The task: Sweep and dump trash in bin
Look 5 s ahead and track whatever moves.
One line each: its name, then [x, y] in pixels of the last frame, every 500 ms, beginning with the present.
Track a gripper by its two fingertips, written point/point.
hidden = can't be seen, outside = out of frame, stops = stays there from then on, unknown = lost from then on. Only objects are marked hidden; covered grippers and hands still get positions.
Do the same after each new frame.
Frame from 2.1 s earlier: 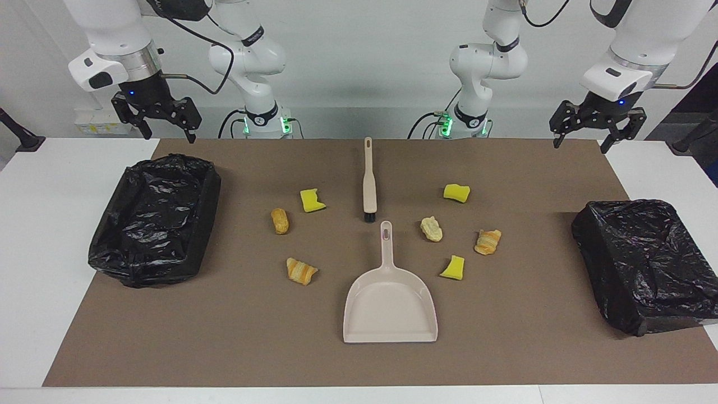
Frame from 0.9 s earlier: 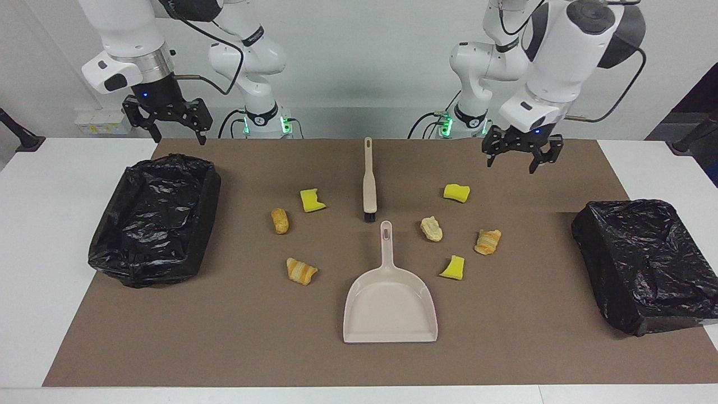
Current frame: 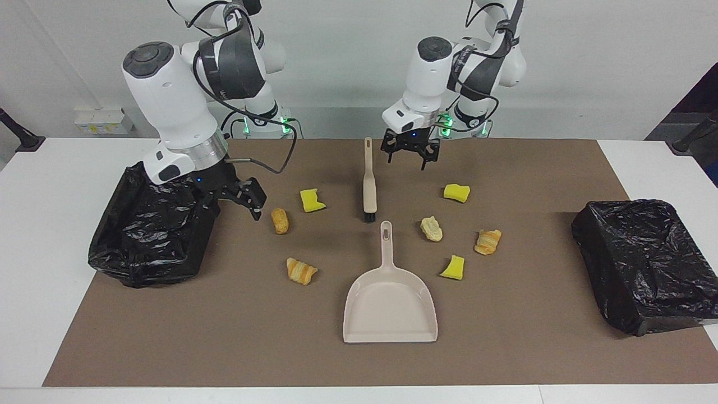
beige dustpan: [389, 300] [389, 300] [389, 300] [389, 300] [389, 300] [389, 300] [389, 300] [380, 301] [362, 293] [349, 261] [346, 230]
beige hand brush: [369, 183] [369, 183] [369, 183] hidden hidden [426, 166] [493, 184] [520, 209] [523, 227] [518, 233] [511, 235]
robot's left gripper: [393, 163]/[423, 169] [358, 153]/[385, 160] [355, 153]/[379, 159] [362, 158]/[370, 160] [370, 157]/[378, 158] [419, 135]/[427, 135] [480, 151]/[489, 150] [514, 173]/[523, 172] [509, 194]/[517, 193] [508, 202]/[516, 201] [496, 203]/[503, 203]
robot's right gripper: [218, 214]/[256, 217] [214, 222]/[253, 222] [263, 238]/[303, 236] [306, 236]/[344, 235] [349, 244]/[383, 246] [363, 243]/[396, 246] [369, 251]/[396, 253] [374, 254]/[386, 254] [337, 240]/[349, 237] [310, 226]/[320, 218] [301, 222]/[304, 211]

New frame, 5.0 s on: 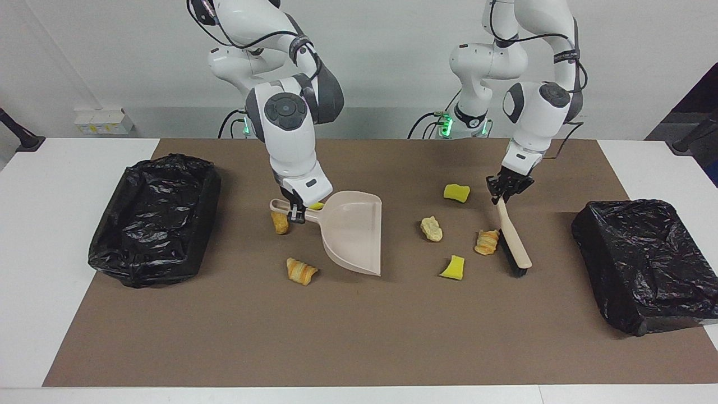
beige dustpan: [346, 229] [347, 227] [349, 235] [355, 237] stops
beige hand brush: [510, 235] [489, 235] [462, 232] [436, 227] [402, 220] [374, 214] [416, 197] [453, 179] [454, 177] [449, 183] [435, 207]
yellow sponge block: [457, 193] [457, 193] [457, 193] [457, 193] [457, 193] [457, 193] [457, 193] [457, 193] [454, 195] [449, 202] [430, 227]
yellow sponge wedge: [453, 268] [453, 268] [449, 268] [428, 268] [397, 267] [383, 263] [365, 260] [370, 258] stops
pale bread piece: [431, 229] [431, 229] [429, 228] [416, 224] [391, 220] [378, 227] stops
striped croissant piece: [487, 241] [472, 245] [447, 244] [420, 242] [386, 238] [358, 241] stops
robot's left gripper: [495, 203]/[503, 203] [476, 204]/[484, 204] [451, 205]/[459, 205] [424, 199]/[432, 199] [390, 189]/[397, 190] [366, 181]/[374, 183] [403, 168]/[410, 167] [427, 160]/[432, 155] [432, 158]/[434, 151] [422, 172]/[425, 166] [411, 189]/[416, 185]
robot's right gripper: [301, 222]/[303, 211] [303, 224]/[303, 214] [304, 234]/[305, 224] [314, 230]/[317, 220] [313, 234]/[315, 225] stops

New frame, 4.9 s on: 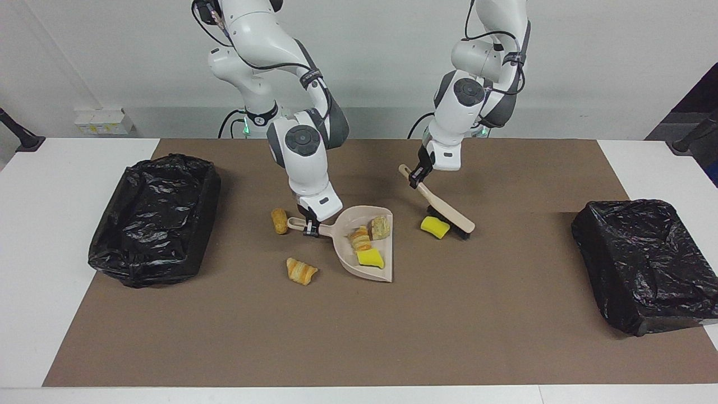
beige dustpan: [358, 240] [363, 238] [364, 238] [361, 240] [358, 242] [362, 240] [362, 240] [362, 241] [347, 239] [307, 231] [228, 219]
beige hand brush: [440, 205] [403, 217] [388, 216] [392, 212] [397, 209] [413, 222] [405, 225] [406, 225] [422, 229] [421, 224] [390, 205]
yellow sponge block: [435, 227] [390, 230] [372, 230] [384, 240] [396, 250] [398, 247] [391, 246] [381, 244] [365, 242] [325, 235] [241, 223]
yellow sponge wedge: [370, 258] [376, 257] [373, 258] [369, 260] [366, 263] [371, 260] [370, 260] [366, 260] [350, 260] [305, 254] [219, 242]
pale bread piece: [379, 227] [368, 222] [363, 221] [364, 225] [366, 228] [370, 226] [368, 225] [365, 225] [351, 222] [313, 212] [237, 198]
striped croissant piece: [360, 238] [358, 239] [354, 242] [352, 244] [350, 245] [354, 244] [355, 243] [353, 243] [337, 242] [296, 233] [216, 218]
robot's left gripper: [413, 188]/[417, 184] [386, 188]/[393, 187] [373, 183]/[381, 182] [374, 179]/[382, 177] [375, 175]/[383, 174] [409, 193]/[417, 192] [384, 187]/[392, 187] [396, 193]/[404, 192] [419, 199]/[427, 198] [421, 189]/[430, 188] [375, 175]/[383, 174]
robot's right gripper: [316, 237]/[318, 227] [320, 235]/[322, 225] [322, 234]/[324, 225] [318, 236]/[320, 226] [315, 236]/[318, 227] [320, 235]/[322, 225] [320, 235]/[322, 225] [320, 235]/[322, 225] [313, 236]/[316, 227] [268, 223]/[273, 212] [172, 209]/[179, 198]

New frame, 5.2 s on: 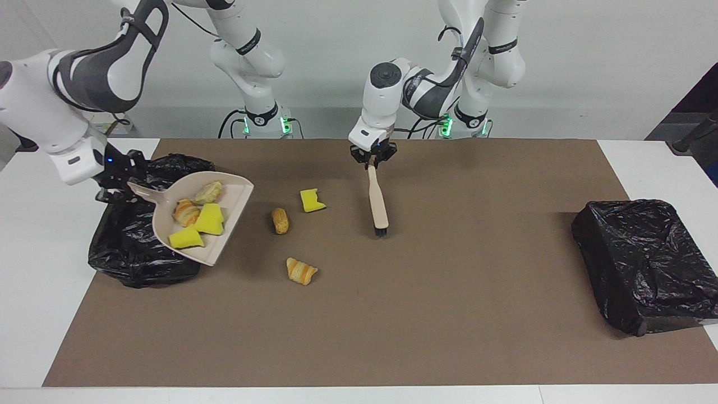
beige dustpan: [199, 214] [141, 204] [135, 201] [136, 198] [132, 164] [191, 181] [256, 224] [318, 266] [358, 269] [383, 276] [385, 280]
beige hand brush: [377, 198] [371, 179] [370, 177] [369, 177] [369, 177] [369, 177] [369, 177] [369, 177] [369, 177] hidden hidden
yellow sponge block: [210, 219] [155, 211] [169, 216] [187, 219] stops
yellow sponge wedge: [186, 238] [130, 226] [143, 228] [169, 233] [170, 236] [155, 241] stops
pale bread piece: [209, 193] [152, 186] [172, 191] [194, 200] [194, 201] hidden hidden [194, 201] stops
striped croissant piece: [186, 212] [129, 203] [140, 205] [166, 207] stops
robot's left gripper: [366, 168]/[374, 168] [363, 148]/[371, 148] [360, 151]/[368, 151] [363, 155]/[382, 153] [402, 169]/[431, 165] [460, 179]/[491, 177] [518, 167]/[553, 167] [541, 147]/[578, 147] [547, 154]/[586, 154] [548, 149]/[586, 149] [542, 155]/[580, 155]
robot's right gripper: [143, 202]/[150, 191] [66, 183]/[74, 174] [76, 188]/[82, 178] [76, 185]/[82, 175] [65, 144]/[71, 133] [127, 154]/[134, 144] [216, 211]/[226, 203] [286, 219]/[298, 214] [343, 218]/[355, 217] [377, 229]/[388, 229] [376, 233]/[388, 233]

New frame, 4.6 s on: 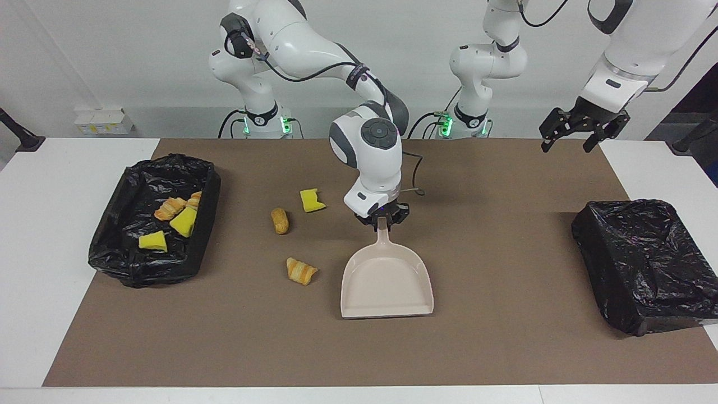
beige hand brush: hidden hidden hidden hidden [369, 177] [369, 177] [369, 177] [372, 174] [369, 173] [326, 176] [264, 194]
robot's left gripper: [547, 149]/[586, 149] [540, 159]/[578, 159] [522, 184]/[559, 186] [518, 199]/[555, 201] [514, 207]/[551, 209] [502, 215]/[540, 219] [492, 219]/[529, 223] [481, 222]/[518, 227] [442, 238]/[478, 245] [421, 239]/[456, 246] [378, 237]/[410, 242]
robot's right gripper: [377, 230]/[388, 230] [376, 233]/[387, 233] [374, 235]/[386, 235] [372, 234]/[396, 233] [369, 177]/[399, 174] [356, 154]/[382, 149] [354, 152]/[377, 149] [365, 150]/[372, 149] [362, 145]/[370, 144] [321, 142]/[329, 142] [257, 160]/[266, 160]

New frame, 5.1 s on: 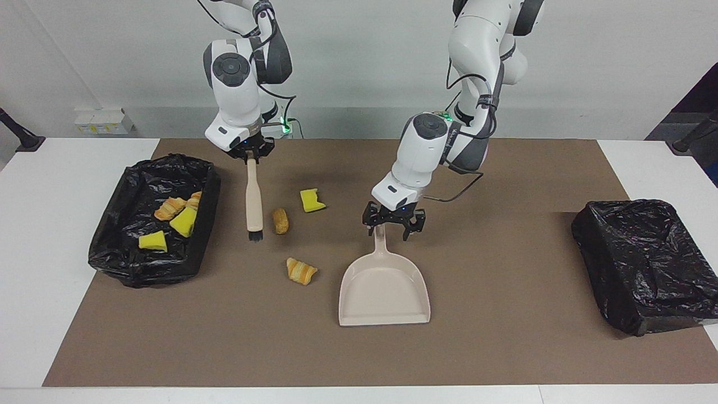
beige dustpan: [384, 285] [384, 285] [384, 285] [382, 285] [395, 282] [403, 274] [393, 248] [379, 222] [373, 213] [373, 214] [374, 219]
beige hand brush: [254, 198] [256, 201] [267, 203] [281, 201] [277, 198] [279, 188] [290, 179] [306, 193] [318, 199] [308, 201] [290, 220]
notched yellow sponge piece: [312, 201] [312, 201] [312, 201] [312, 201] [312, 201] [313, 201] [316, 200] [328, 205] [354, 206] [368, 208] [369, 211]
small brown bread roll: [279, 221] [279, 221] [281, 220] [295, 218] [296, 218] [297, 217] [300, 217] [316, 232] [328, 240] stops
robot's left gripper: [373, 235]/[404, 239] [358, 233]/[388, 235] [365, 233]/[385, 234] [371, 231]/[381, 231] [399, 224]/[410, 227] [435, 227]/[444, 234] [441, 217]/[446, 225] [424, 200]/[426, 209] stops
robot's right gripper: [249, 162]/[258, 162] [247, 166]/[256, 165] [259, 168]/[268, 167] [273, 168]/[282, 166] [267, 165]/[275, 164] [268, 153]/[276, 152] [288, 146]/[296, 145] [307, 161]/[314, 161] [323, 168]/[331, 168] [302, 168]/[310, 168] [266, 192]/[274, 189]

